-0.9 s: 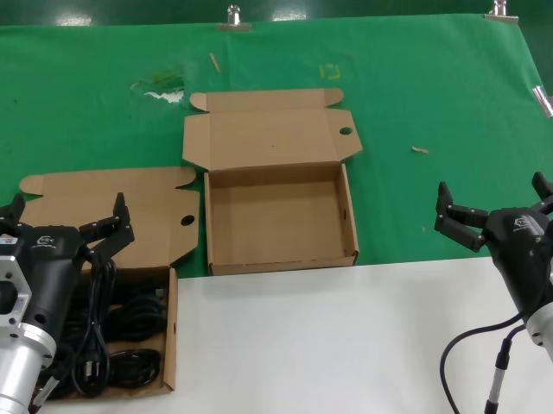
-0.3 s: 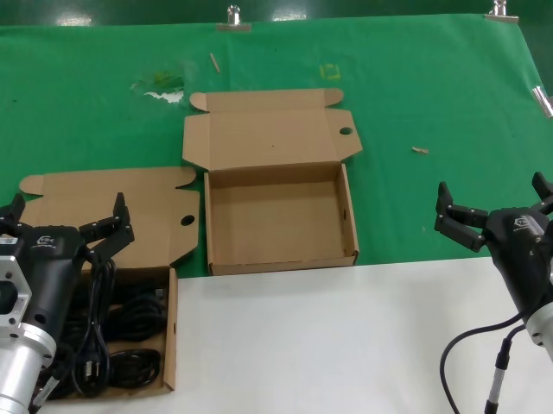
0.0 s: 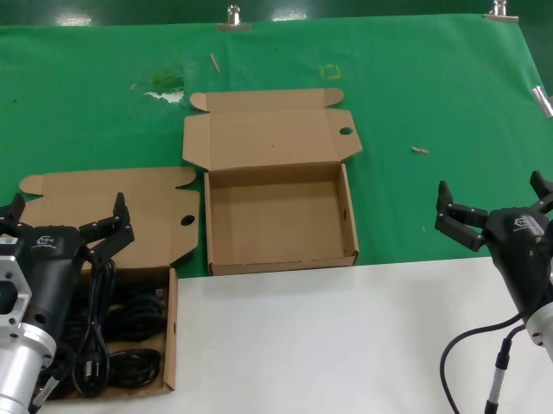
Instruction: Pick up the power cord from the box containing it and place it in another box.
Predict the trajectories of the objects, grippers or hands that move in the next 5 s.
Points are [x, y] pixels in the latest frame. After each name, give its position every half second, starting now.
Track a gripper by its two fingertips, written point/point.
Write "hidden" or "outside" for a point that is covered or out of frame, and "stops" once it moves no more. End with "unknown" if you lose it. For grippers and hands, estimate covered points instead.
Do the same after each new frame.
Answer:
bundled black power cord: [96, 329] [96, 329] [96, 329] [96, 329] [96, 329] [96, 329] [96, 329] [97, 329] [101, 308] [105, 282] [217, 246]
left gripper: [19, 195]/[120, 194] [19, 195]/[120, 194] [27, 207]/[127, 203] [17, 230]/[113, 215] [31, 284]/[115, 266] [52, 299]/[133, 282] [60, 302]/[137, 284] [84, 290]/[114, 283] [87, 264]/[107, 259] [84, 233]/[103, 229] [195, 201]/[209, 196]
right gripper: [443, 182]/[536, 172] [447, 175]/[524, 167] [460, 168]/[504, 164] [475, 164]/[490, 162] [480, 163]/[486, 162] stops

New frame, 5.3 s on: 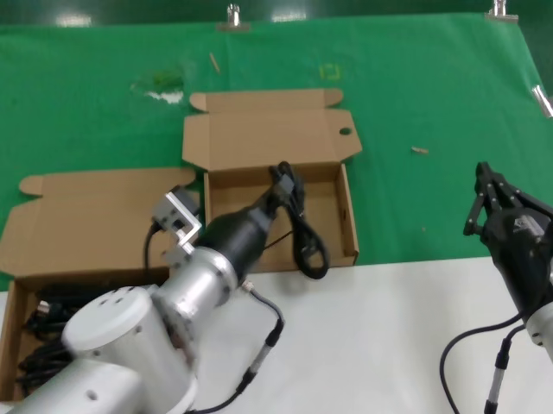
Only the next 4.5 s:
bundled black power cord: [301, 223] [298, 219] [287, 219] [285, 224] stops
left gripper: [278, 182]/[289, 176] [270, 190]/[280, 184] [251, 194]/[265, 185] [235, 183]/[261, 160] [183, 128]/[231, 86] [116, 82]/[184, 36] [97, 95]/[172, 54] [72, 114]/[157, 85] [51, 139]/[143, 119] [35, 159]/[131, 147]
right gripper: [480, 163]/[486, 162] [480, 163]/[486, 163] [480, 163]/[486, 162] [480, 163]/[486, 162] [480, 163]/[486, 162] [480, 163]/[486, 162] [473, 165]/[492, 162] [460, 168]/[505, 162] [451, 175]/[522, 168] [443, 181]/[535, 172]

